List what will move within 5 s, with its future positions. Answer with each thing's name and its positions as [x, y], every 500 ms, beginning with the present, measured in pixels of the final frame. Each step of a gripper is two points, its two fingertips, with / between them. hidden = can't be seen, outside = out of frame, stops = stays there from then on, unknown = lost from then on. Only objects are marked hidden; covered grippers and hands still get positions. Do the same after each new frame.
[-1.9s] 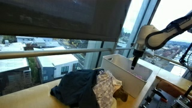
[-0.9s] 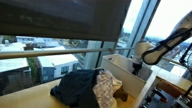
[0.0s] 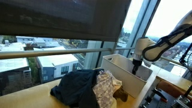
pink garment: [132, 80] [132, 80] [132, 80] [132, 80] [132, 80] hidden [131, 79] [131, 76] [129, 68] [126, 52] [119, 45]
cream towel: hidden hidden hidden hidden hidden hidden hidden hidden [138, 71] [137, 53] [135, 45]
gripper: [134, 75]/[134, 76] [134, 75]/[134, 75] [135, 74]/[134, 76] [135, 74]/[133, 79] [135, 79]/[134, 84] [136, 82]/[134, 86] [135, 82]/[135, 84] [135, 81]/[135, 81] [133, 72]/[133, 73] [131, 53]/[131, 53] [127, 39]/[127, 39]

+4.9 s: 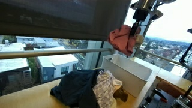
pink garment: [124, 40] [106, 60] [98, 81] [94, 98] stops
cream towel: [137, 40] [129, 58] [119, 78] [110, 94] stops
gripper: [130, 40]/[130, 40] [117, 53]/[117, 53] [109, 78]/[109, 82] [112, 58]/[111, 63] [123, 47]/[123, 49] [127, 45]/[126, 47] [126, 49]/[125, 52] [123, 64]/[121, 67] [122, 72]/[120, 76] [121, 74]/[120, 77] [121, 74]/[120, 74]

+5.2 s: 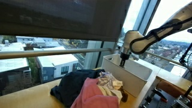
small beige cloth: [121, 67] [121, 50] [115, 47] [109, 56] [104, 64] [98, 71] stops
gripper: [121, 70]/[120, 70] [120, 50]/[120, 50] [113, 48]/[113, 49] [101, 54]/[101, 55] [105, 60]/[105, 65] [113, 52]/[114, 60] [121, 47]/[123, 53] [121, 45]/[123, 49] [113, 52]/[114, 56] [107, 65]/[109, 71] [104, 71]/[106, 77]

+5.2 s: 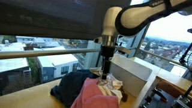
small beige cloth: [98, 71] [98, 75] [98, 78] [100, 76] [108, 59] [122, 28] [133, 2] hidden hidden hidden hidden
checkered garment: [106, 87] [107, 88] [107, 89] [108, 87] [112, 76] [115, 56] [120, 36] [134, 26] [145, 18] [139, 22] [134, 25]
gripper: [103, 72]/[104, 79] [101, 82]/[102, 89] [100, 88]/[101, 95] [104, 84]/[105, 87] [112, 66]/[113, 67] [122, 32]/[122, 32] [133, 1]/[133, 0] outside outside outside outside

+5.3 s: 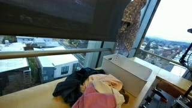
small beige cloth: hidden hidden [138, 14] [139, 23] [141, 32] [142, 36] hidden hidden hidden hidden hidden
checkered garment: [130, 27] [130, 33] [130, 39] [132, 47] [134, 53] [135, 60] [133, 67] [132, 74] [131, 77] stops
gripper: [141, 1]/[141, 0] [140, 7]/[140, 7] [139, 18]/[139, 17] [140, 28]/[140, 27] [143, 36]/[143, 36] [145, 43]/[145, 43] [145, 41]/[145, 42] [140, 38]/[140, 39] [132, 45]/[134, 49] [125, 65]/[129, 75] [120, 75]/[125, 87]

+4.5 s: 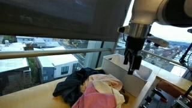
pink garment: [95, 100] [95, 100] [95, 100] [95, 100] [94, 100] [94, 100] [95, 99] [97, 98] [99, 97] stops
cream towel: [109, 92] [109, 92] [109, 92] [109, 92] [109, 93] [108, 93] [110, 85] [116, 67] [123, 50] [130, 33] [133, 30]
peach cloth: [102, 83] [102, 83] [102, 83] [102, 83] [102, 84] [101, 84] [103, 79] [109, 68] [115, 57] [123, 43] [127, 39]
gripper: [125, 64]/[130, 73] [121, 75]/[126, 87] [113, 76]/[117, 88] [108, 81]/[112, 93] [106, 86]/[109, 99] [104, 90]/[106, 96] [106, 88]/[106, 89] [114, 72]/[114, 72] [124, 40]/[125, 40] [137, 16]/[137, 16] [140, 14]/[140, 14]

